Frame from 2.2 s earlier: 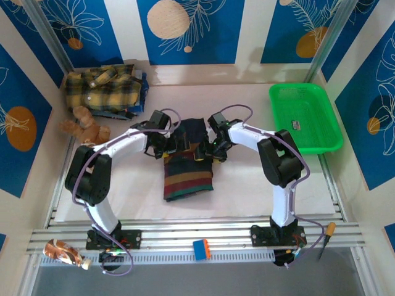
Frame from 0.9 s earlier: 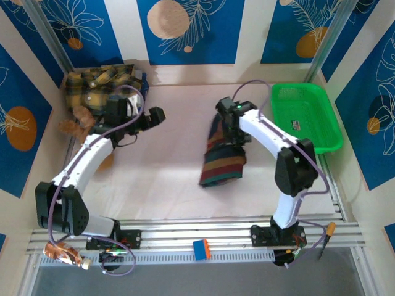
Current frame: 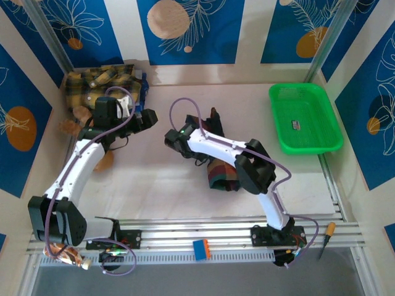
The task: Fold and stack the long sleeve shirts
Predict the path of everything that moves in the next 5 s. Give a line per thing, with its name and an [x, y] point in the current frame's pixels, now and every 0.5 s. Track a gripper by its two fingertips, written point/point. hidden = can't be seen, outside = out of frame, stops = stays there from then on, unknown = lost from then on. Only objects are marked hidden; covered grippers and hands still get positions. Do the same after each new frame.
red and navy plaid shirt: [216, 151] [188, 163] [202, 155] [233, 134] [218, 150] [203, 165] [191, 177] [191, 177] [190, 179] [192, 179] [192, 176]
robot's left gripper: [139, 125]/[156, 117] [128, 137]/[145, 127] [127, 136]/[143, 125] [132, 137]/[146, 125] [132, 138]/[147, 126] [132, 146]/[147, 134] [144, 135]/[160, 126] [176, 138]/[184, 136] [160, 159]/[168, 156] [152, 153]/[168, 145] [161, 179]/[175, 168]
robot's right gripper: [215, 147]/[216, 146] [183, 168]/[183, 166] [195, 154]/[196, 153] [236, 124]/[238, 123] [219, 125]/[220, 124] [179, 184]/[187, 175] [173, 182]/[185, 176] [203, 182]/[207, 182] [209, 191]/[213, 191] [200, 164]/[215, 164] [219, 175]/[230, 174]

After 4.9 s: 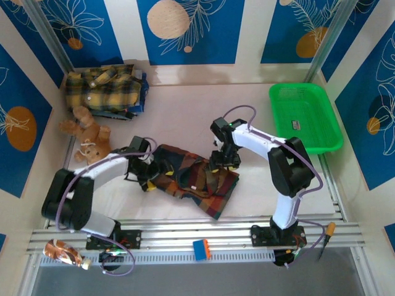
red and navy plaid shirt: [192, 179] [194, 165] [195, 160] [195, 154] [195, 151] [194, 151] [193, 137] [180, 112] [159, 85] [151, 59] [136, 65]
robot's left gripper: [157, 186]/[171, 174] [184, 138]/[196, 130] [210, 122]/[220, 112] [148, 98]/[161, 85] [151, 172]/[168, 162] [158, 170]/[172, 163] [171, 141]/[171, 141] [165, 83]/[165, 83] [145, 71]/[145, 71] [128, 44]/[129, 44] [113, 42]/[113, 43]
robot's right gripper: [215, 170]/[228, 169] [206, 185]/[216, 187] [171, 168]/[181, 172] [196, 147]/[210, 152] [205, 140]/[222, 141] [209, 141]/[224, 143] [212, 136]/[226, 138] [213, 128]/[227, 132] [210, 124]/[223, 129] [206, 121]/[220, 127] [202, 123]/[216, 129]

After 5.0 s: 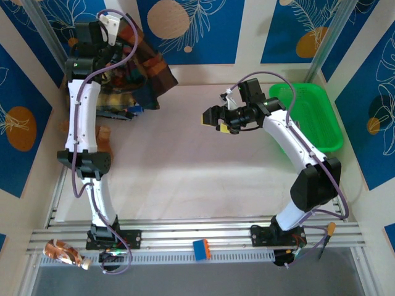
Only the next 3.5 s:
red and navy plaid shirt: [136, 65] [123, 63] [116, 71] [110, 78] [107, 81] stops
robot's left gripper: [112, 42]/[113, 43] [96, 43]/[96, 43] [79, 55]/[79, 55] [53, 74]/[77, 70] [68, 48]/[95, 44] [123, 128]/[147, 130] [109, 159]/[132, 159] [113, 140]/[135, 141]
robot's right gripper: [202, 123]/[216, 129] [198, 126]/[213, 131] [193, 128]/[209, 133] [188, 133]/[205, 138] [190, 134]/[208, 138] [250, 138]/[271, 140] [260, 146]/[279, 150] [250, 139]/[269, 140]

